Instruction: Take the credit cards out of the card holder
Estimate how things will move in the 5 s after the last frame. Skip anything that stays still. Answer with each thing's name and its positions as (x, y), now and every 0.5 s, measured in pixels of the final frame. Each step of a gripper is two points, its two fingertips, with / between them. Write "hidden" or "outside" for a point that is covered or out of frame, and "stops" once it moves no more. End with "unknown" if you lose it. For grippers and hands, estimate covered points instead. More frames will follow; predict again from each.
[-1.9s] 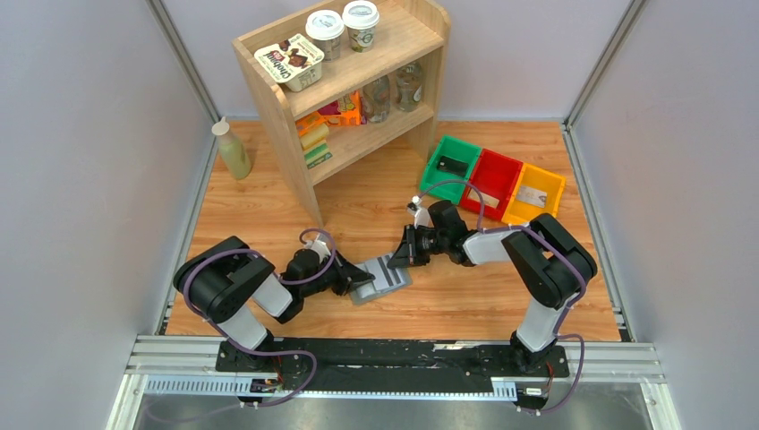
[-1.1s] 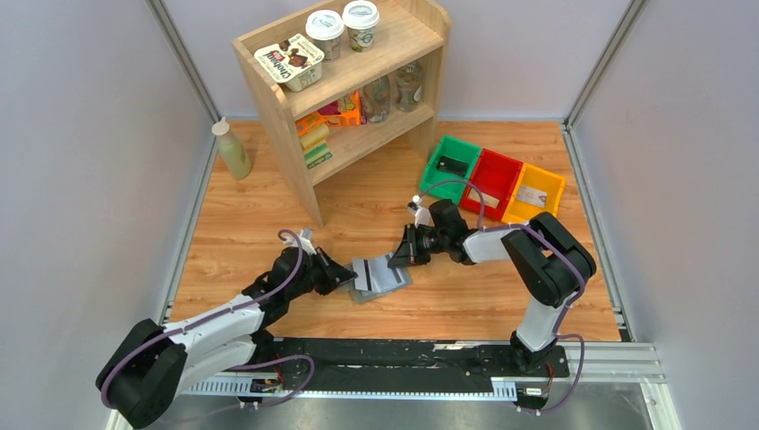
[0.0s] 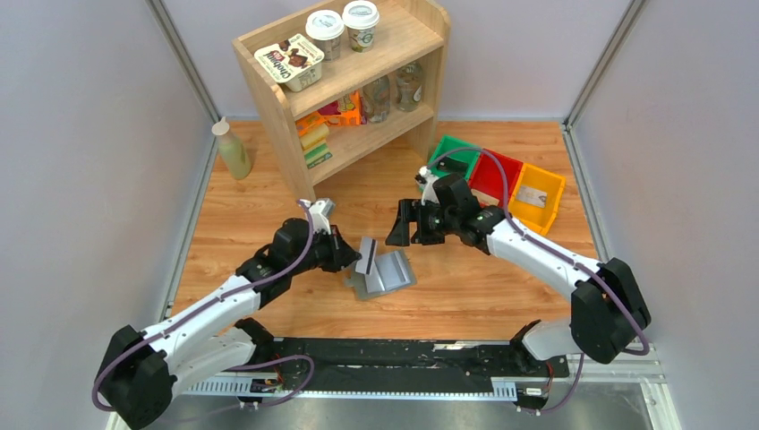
silver card with black stripe: (365, 255) (374, 248) hidden hidden hidden hidden (411, 237) (485, 207) (535, 199) (529, 195) (527, 201)
robot's left gripper: (361, 256)/(361, 256) (369, 245)/(369, 245) (378, 243)/(378, 243) (382, 244)/(382, 244) (381, 241)/(381, 241) (384, 245)/(384, 245) (369, 230)/(388, 251) (346, 233)/(375, 240) (344, 237)/(373, 241) (339, 241)/(368, 244) (336, 244)/(364, 246)
robot's right gripper: (387, 242)/(410, 240) (396, 218)/(419, 231) (395, 217)/(410, 230) (392, 226)/(398, 232) (391, 231)/(401, 240) (392, 235)/(392, 235) (414, 229)/(414, 229) (504, 200)/(504, 200) (553, 200)/(553, 200) (539, 191)/(539, 191) (529, 188)/(540, 203)

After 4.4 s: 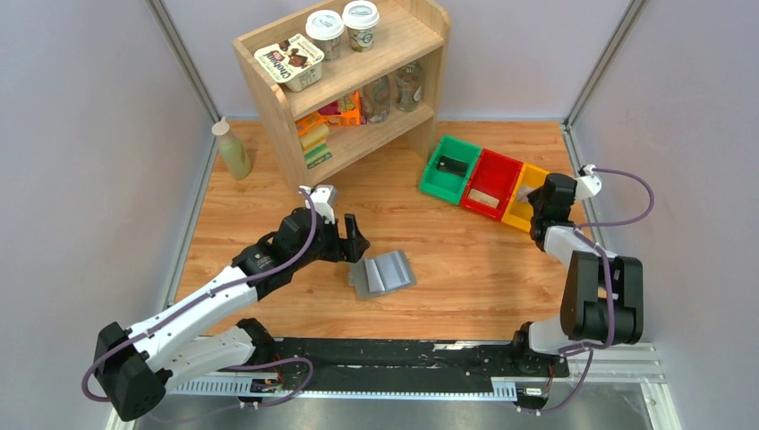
robot's left gripper: (340, 240)/(369, 243) (336, 244)/(364, 246) (346, 249)/(372, 252) (376, 252)/(394, 253) (360, 283)/(370, 283) (363, 282)/(371, 281) (365, 282)/(372, 280) (362, 283)/(368, 281) (351, 285)/(358, 283) stops
robot's right gripper: (541, 190)/(541, 190) (529, 189)/(538, 200) (518, 179)/(542, 203) (425, 228)/(445, 234) (395, 264)/(413, 264) (386, 268)/(402, 267) (383, 274)/(399, 272) (370, 275)/(382, 273) (376, 263)/(393, 261) (379, 265)/(398, 261) (379, 265)/(400, 259)

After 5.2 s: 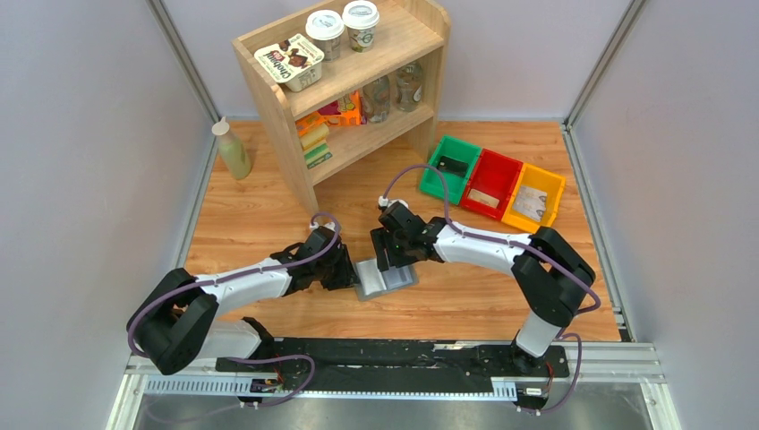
robot's right gripper: (379, 266)/(400, 260) (375, 271)/(392, 266) (363, 274)/(375, 271) (376, 267)/(397, 262) (382, 273)/(403, 267) (382, 275)/(403, 269) (383, 274)/(395, 271) (371, 279)/(378, 277) (356, 274)/(371, 268) (384, 253)/(409, 248) (380, 265)/(404, 260)

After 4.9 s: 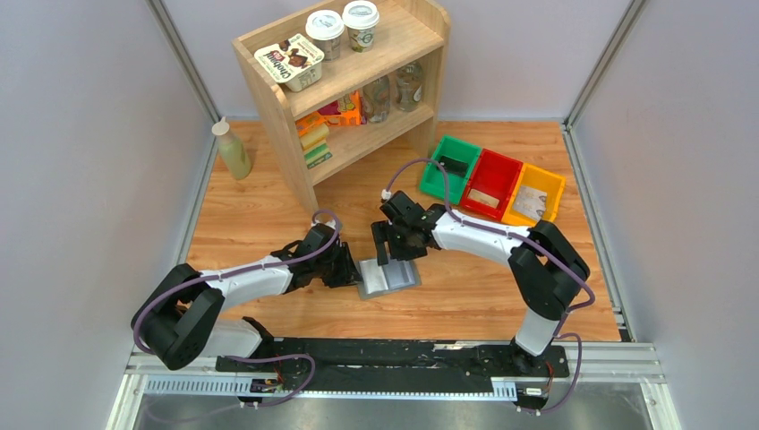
robot's left gripper: (355, 281)/(362, 279) (355, 281)/(362, 279) (355, 281)/(362, 279) (347, 273)/(356, 270) (370, 247)/(381, 243) (378, 264)/(389, 259) (380, 269)/(390, 264) (381, 267)/(386, 264) (381, 267)/(387, 263) (381, 271)/(386, 268) (381, 269)/(382, 268)
robot's right gripper: (380, 263)/(404, 258) (376, 266)/(399, 261) (363, 268)/(382, 264) (357, 270)/(375, 267) (393, 249)/(405, 249) (399, 257)/(403, 257) (398, 265)/(402, 265) stops

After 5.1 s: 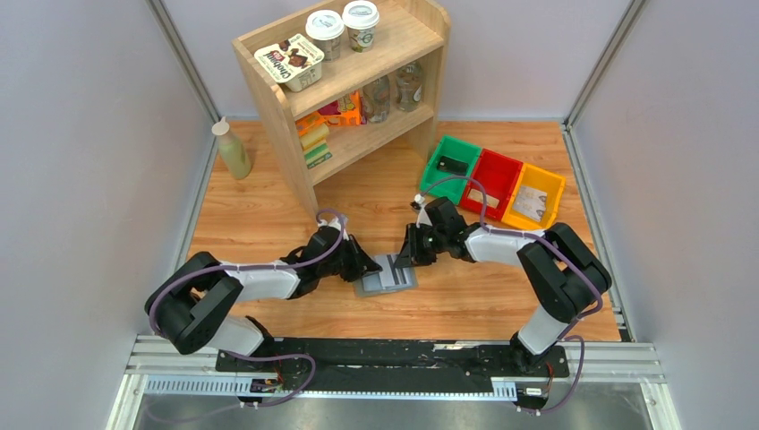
silver card with black stripe: (387, 272) (380, 273) (369, 278) (363, 272) (370, 258) (382, 248) (392, 241) (406, 232) (457, 212) (530, 205) (529, 206)
robot's left gripper: (381, 268)/(381, 268) (374, 272)/(374, 272) (361, 278)/(361, 278) (357, 274)/(357, 274) (363, 252)/(363, 252) (377, 249)/(377, 249) (387, 242)/(387, 242) (389, 239)/(392, 244) (355, 220)/(378, 235) (343, 235)/(368, 242) (347, 241)/(371, 246)
robot's right gripper: (395, 265)/(398, 265) (397, 265)/(398, 265) (397, 264)/(400, 264) (396, 252)/(406, 253) (395, 232)/(419, 239) (393, 223)/(411, 237) (393, 229)/(405, 239) (399, 229)/(399, 229) (472, 205)/(472, 205) (537, 204)/(537, 204) (529, 197)/(529, 197)

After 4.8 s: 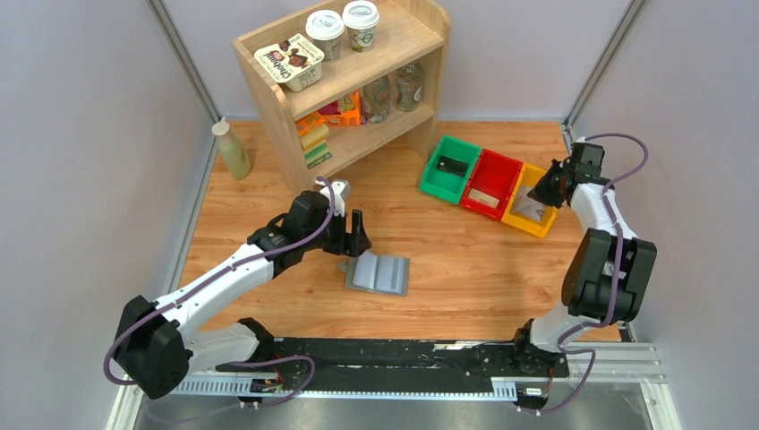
robot's left gripper: (347, 240)/(371, 244) (350, 244)/(373, 248) (356, 254)/(376, 255) (347, 267)/(364, 267) (350, 277)/(355, 276) (356, 278)/(360, 277) stops
robot's right gripper: (529, 194)/(529, 194) (528, 196)/(541, 206) (483, 191)/(507, 202) (397, 250)/(416, 252) (385, 260)/(402, 261) (387, 262)/(406, 263) stops

